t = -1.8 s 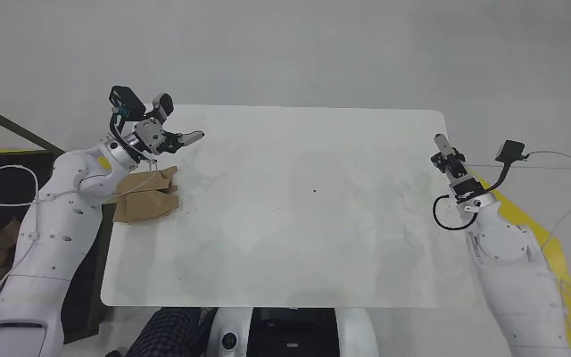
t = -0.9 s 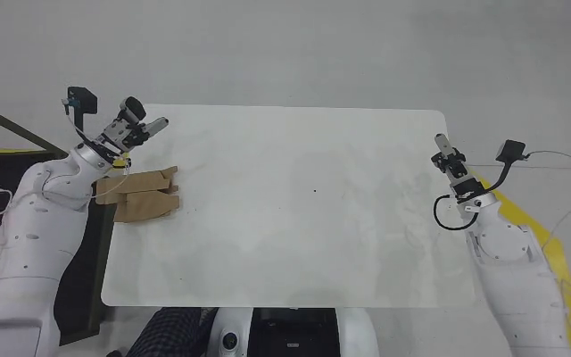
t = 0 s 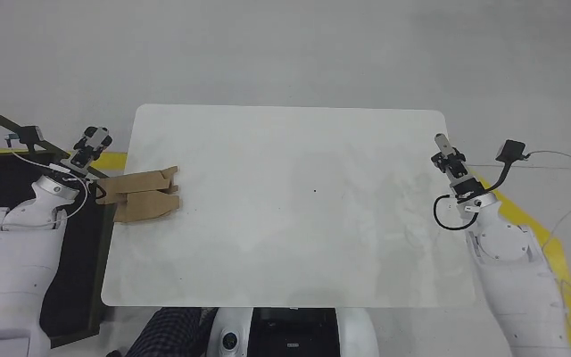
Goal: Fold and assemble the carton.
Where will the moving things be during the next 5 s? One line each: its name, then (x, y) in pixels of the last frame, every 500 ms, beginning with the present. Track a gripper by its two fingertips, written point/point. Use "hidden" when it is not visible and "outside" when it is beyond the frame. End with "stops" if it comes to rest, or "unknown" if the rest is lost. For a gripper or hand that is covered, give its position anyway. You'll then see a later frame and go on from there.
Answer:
brown cardboard carton: (140, 194) (140, 194) (140, 194) (140, 194) (140, 194) (140, 194) (140, 194) (138, 192) (130, 181) (138, 173) (177, 182)
robot's left gripper: (102, 130)/(105, 130) (101, 139)/(94, 128) (65, 167)/(35, 150) (66, 167)/(33, 151) (57, 181)/(28, 161) (87, 210)/(75, 186) (107, 205)/(98, 184) (109, 189)/(107, 186) (93, 174)/(92, 173) (91, 152)/(90, 152) (147, 149)/(146, 149)

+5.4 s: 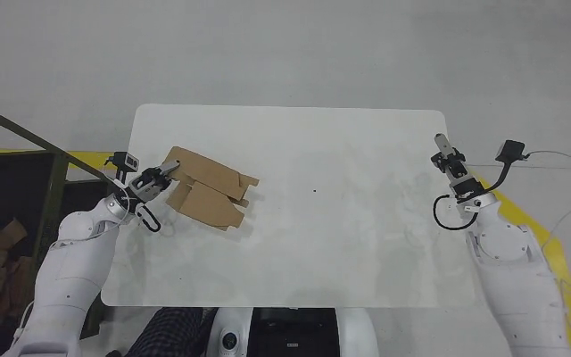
brown cardboard carton: (209, 188) (222, 188) (238, 190) (263, 196) (277, 200) (280, 204) (280, 206) (281, 204) (285, 206) (287, 211) (287, 219)
robot's left gripper: (180, 161)/(179, 161) (180, 162)/(180, 161) (216, 157)/(216, 157) (250, 149)/(250, 148) (276, 161)/(276, 161) (276, 161)/(276, 161) (278, 167)/(278, 167) (284, 161)/(284, 161) (293, 165)/(293, 165) (295, 166)/(295, 166) (297, 181)/(297, 181)
robot's right gripper: (439, 136)/(439, 147) (439, 136)/(439, 147) (439, 136)/(439, 147) (439, 136)/(439, 147) (439, 136)/(439, 147) (439, 136)/(439, 147) (418, 148)/(413, 155) (375, 186)/(363, 185) (349, 210)/(332, 211) (350, 203)/(334, 205) (334, 179)/(322, 188)

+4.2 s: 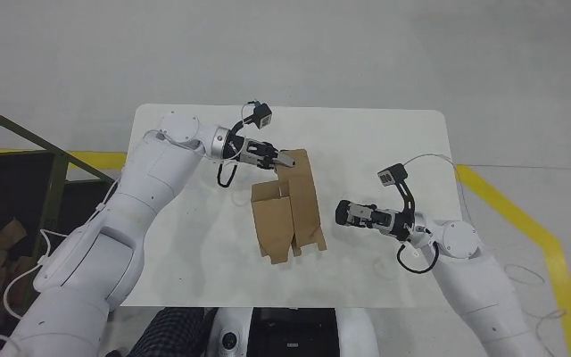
brown cardboard carton: (287, 207) (287, 214) (287, 221) (288, 226) (288, 226) (289, 226) (293, 219) (309, 187) (322, 168) (329, 163) (330, 161)
robot's left gripper: (295, 164)/(295, 164) (295, 172)/(295, 172) (300, 184)/(300, 184) (302, 184)/(302, 184) (302, 184)/(302, 184) (303, 185)/(303, 185) (293, 172)/(300, 162) (270, 167)/(272, 152) (274, 178)/(273, 156) (279, 176)/(273, 148) (283, 176)/(275, 147)
robot's right gripper: (351, 209)/(334, 209) (344, 193)/(330, 198) (330, 176)/(316, 188) (314, 183)/(309, 188) (310, 186)/(308, 188) (308, 188)/(308, 188) (315, 185)/(315, 185) (345, 160)/(344, 160) (360, 158)/(360, 158) (365, 159)/(365, 159) (368, 159)/(367, 159)

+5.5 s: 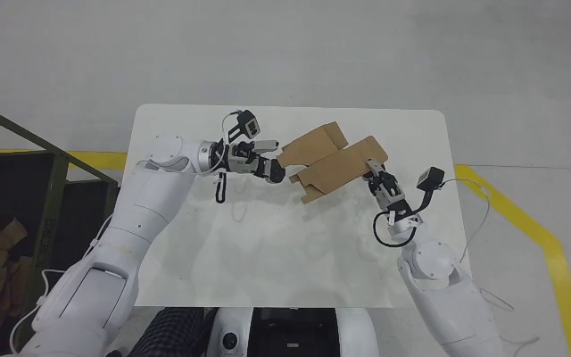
brown cardboard carton: (330, 161) (330, 161) (332, 161) (331, 161) (330, 162) (326, 164) (321, 169) (319, 184) (317, 199) (314, 205) (310, 202)
robot's left gripper: (284, 173)/(276, 144) (285, 169)/(276, 139) (289, 165)/(285, 145) (291, 164)/(289, 148) (291, 161)/(291, 150) (292, 157)/(292, 156) (288, 159)/(288, 159) (294, 177)/(294, 177) (298, 191)/(298, 191) (295, 194)/(295, 194) (297, 199)/(297, 199)
robot's right gripper: (369, 159)/(369, 159) (368, 159)/(368, 159) (371, 159)/(371, 159) (371, 160)/(370, 160) (369, 160)/(369, 160) (369, 161)/(369, 161) (388, 156)/(375, 174) (393, 159)/(371, 179) (385, 179)/(356, 193) (382, 189)/(348, 199) (371, 189)/(335, 202)

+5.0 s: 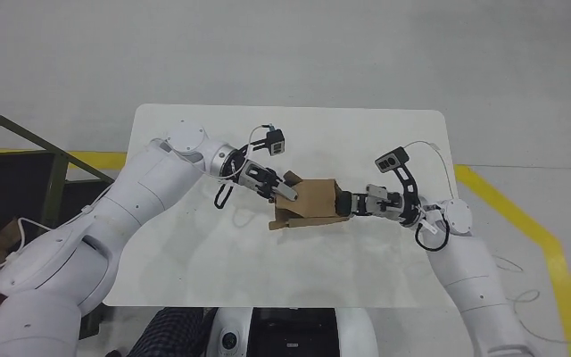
brown cardboard carton: (310, 202) (311, 203) (310, 206) (310, 208) (307, 210) (314, 212) (319, 212) (324, 211) (329, 205) (326, 203) (320, 206)
robot's left gripper: (297, 199)/(297, 199) (297, 196)/(297, 196) (297, 196)/(297, 196) (298, 199)/(298, 199) (298, 201)/(298, 201) (297, 201)/(298, 201) (296, 200)/(296, 200) (293, 204)/(296, 194) (284, 200)/(283, 179) (283, 193)/(278, 170) (285, 190)/(279, 165)
robot's right gripper: (371, 189)/(335, 202) (365, 187)/(337, 199) (379, 188)/(347, 198) (371, 196)/(338, 203) (365, 193)/(333, 204) (350, 196)/(326, 208) (331, 201)/(320, 208) (323, 204)/(322, 205) (328, 195)/(328, 195) (325, 194)/(325, 194) (319, 197)/(319, 197)

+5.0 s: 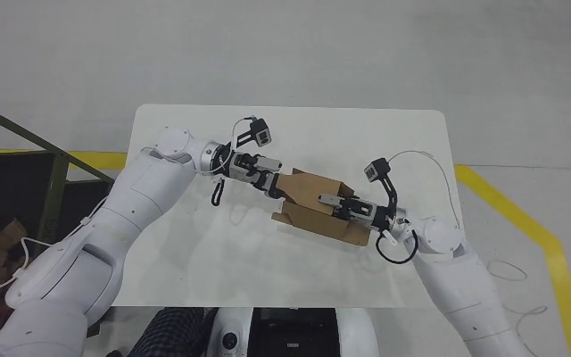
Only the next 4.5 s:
brown cardboard carton: (320, 206) (314, 212) (310, 213) (322, 202) (333, 175) (322, 175) (315, 178) (311, 181) (323, 182) (327, 195)
robot's left gripper: (285, 190)/(279, 165) (291, 191)/(284, 167) (297, 193)/(293, 169) (292, 186)/(285, 160) (293, 203)/(286, 181) (296, 202)/(292, 177) (297, 196)/(291, 171) (296, 194)/(291, 171) (293, 192)/(285, 170) (271, 182)/(257, 165)
robot's right gripper: (319, 197)/(319, 197) (310, 201)/(310, 201) (304, 202)/(304, 202) (320, 192)/(320, 192) (339, 160)/(338, 160) (322, 164)/(322, 164) (306, 177)/(306, 177) (299, 182)/(299, 182) (320, 169)/(319, 169) (325, 197)/(325, 197)

